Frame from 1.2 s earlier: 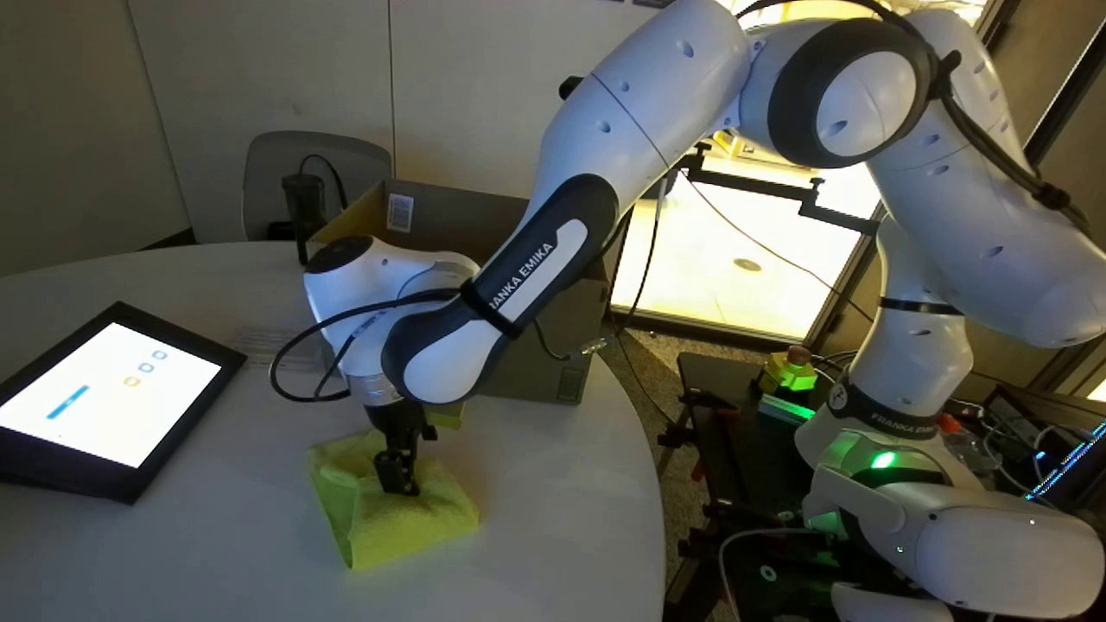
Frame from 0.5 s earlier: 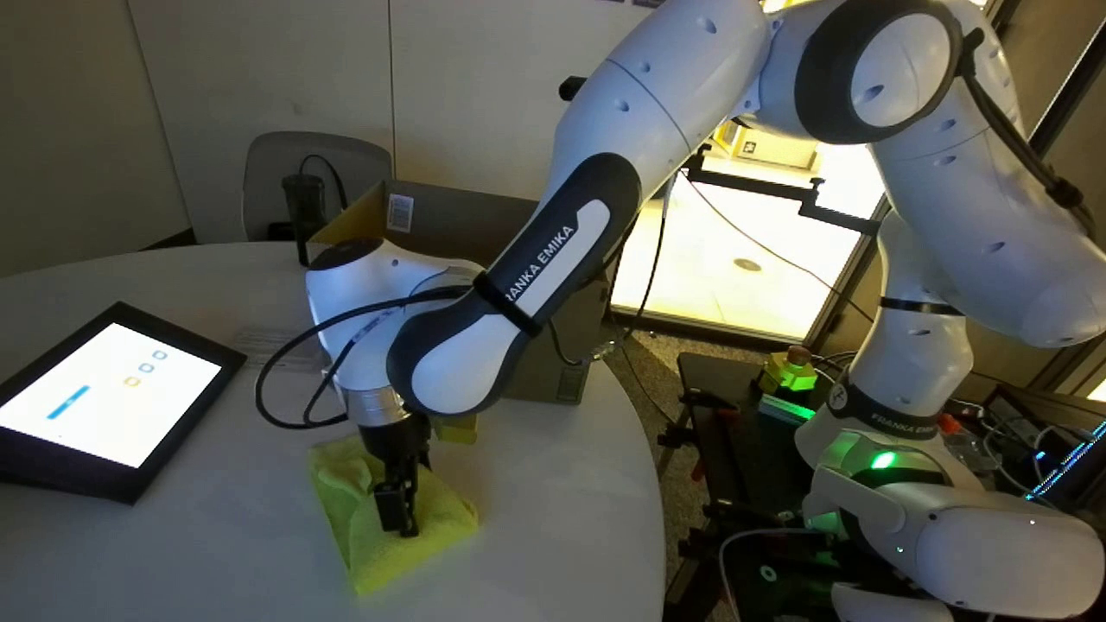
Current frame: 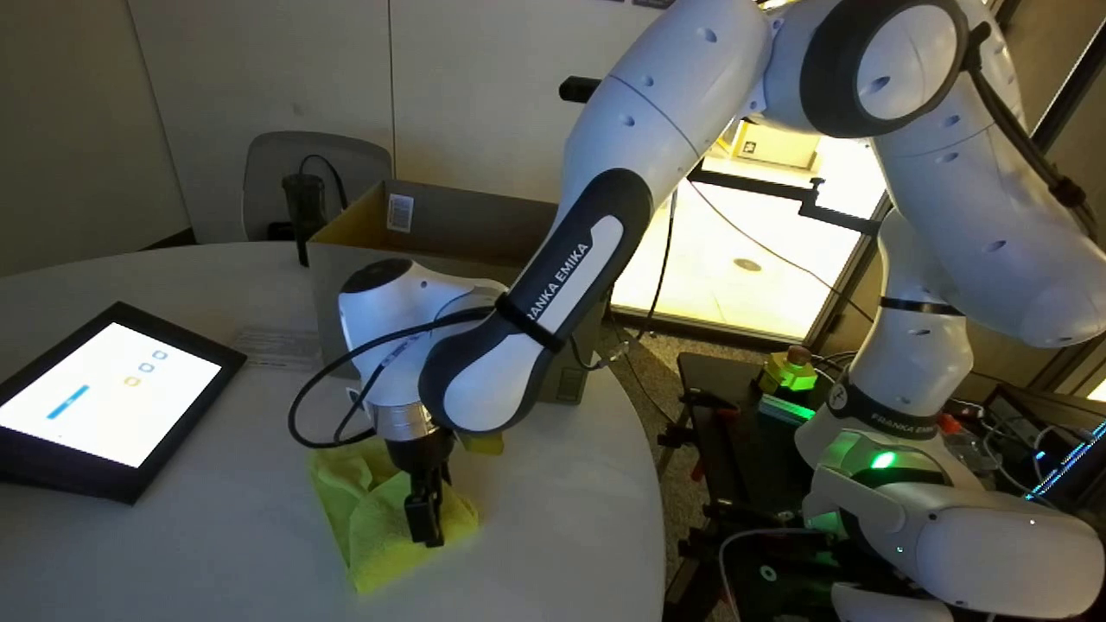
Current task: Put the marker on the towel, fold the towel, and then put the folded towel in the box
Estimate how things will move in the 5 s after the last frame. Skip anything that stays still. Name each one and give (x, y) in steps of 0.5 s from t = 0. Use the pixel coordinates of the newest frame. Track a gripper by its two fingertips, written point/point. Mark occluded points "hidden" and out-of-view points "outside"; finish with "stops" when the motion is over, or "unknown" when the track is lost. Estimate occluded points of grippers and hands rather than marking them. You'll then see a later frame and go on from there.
yellow-green towel: (387, 510) (373, 500) (368, 489) (368, 473) (373, 452) (358, 404) (350, 313) (357, 222) (414, 181) (465, 193) (487, 213)
gripper: (443, 485)/(437, 540) (422, 475)/(412, 527) (421, 480)/(412, 525) (415, 488)/(411, 503) (406, 461)/(405, 470) (385, 407)/(384, 416) (372, 316)/(369, 325) (374, 221)/(366, 229) (436, 185)/(426, 190) (486, 189)/(478, 193) (506, 204)/(498, 207)

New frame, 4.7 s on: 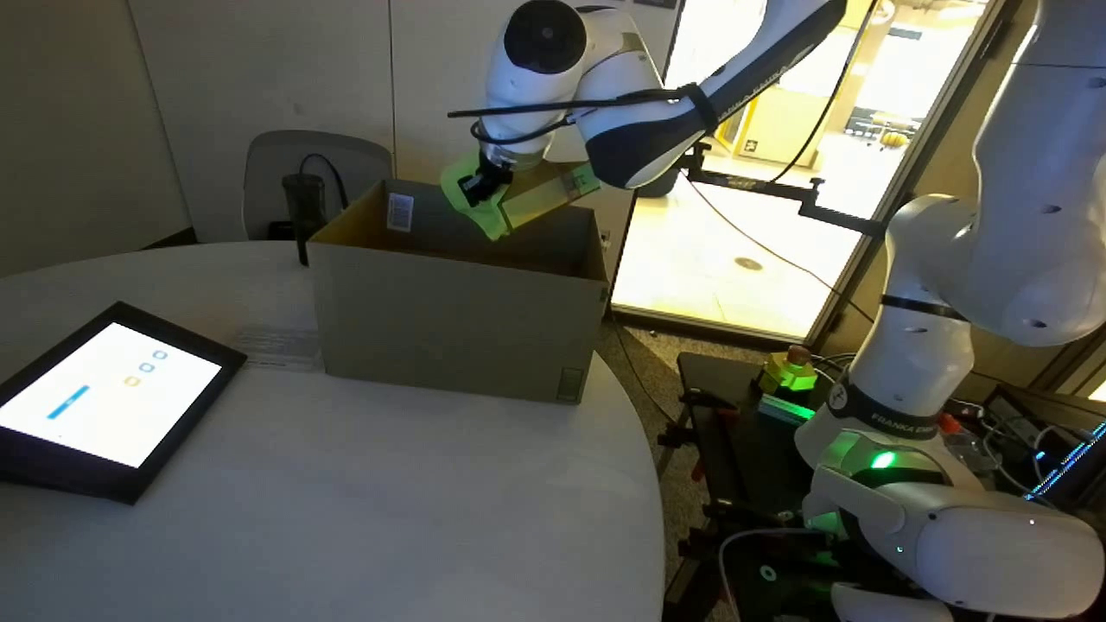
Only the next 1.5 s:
yellow-green towel: (477, 197) (491, 219) hidden hidden
gripper: (496, 193)/(488, 197) (511, 208)/(498, 213) (525, 206)/(489, 223) (516, 225)/(478, 252)

